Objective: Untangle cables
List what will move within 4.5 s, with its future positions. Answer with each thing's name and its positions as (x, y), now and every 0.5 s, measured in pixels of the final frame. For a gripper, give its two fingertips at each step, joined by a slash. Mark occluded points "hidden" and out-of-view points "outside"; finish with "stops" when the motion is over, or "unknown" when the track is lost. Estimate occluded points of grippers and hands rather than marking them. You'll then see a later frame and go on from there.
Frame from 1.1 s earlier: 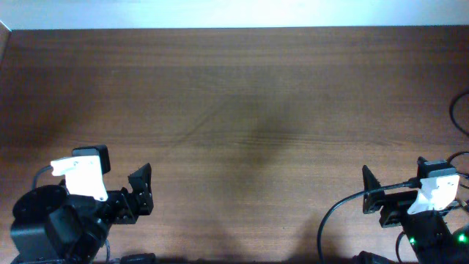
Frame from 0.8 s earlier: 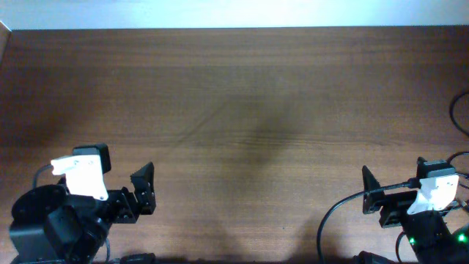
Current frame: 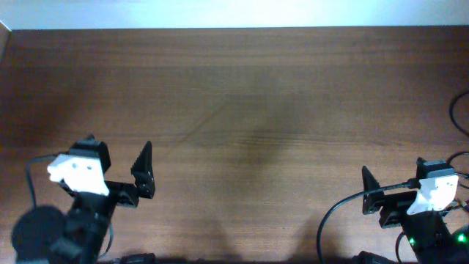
robot's left gripper: (96, 136)/(149, 142) (120, 134)/(167, 144) (122, 147)/(166, 151) (132, 157)/(173, 162) (121, 161)/(161, 157) stops
robot's right gripper: (365, 167)/(415, 159) (365, 167)/(415, 159) (365, 167)/(415, 159) (365, 167)/(415, 159) (365, 167)/(415, 159) (365, 167)/(415, 159) (347, 163)/(395, 150) (344, 153)/(385, 151) (349, 158)/(389, 162) (346, 159)/(385, 161)

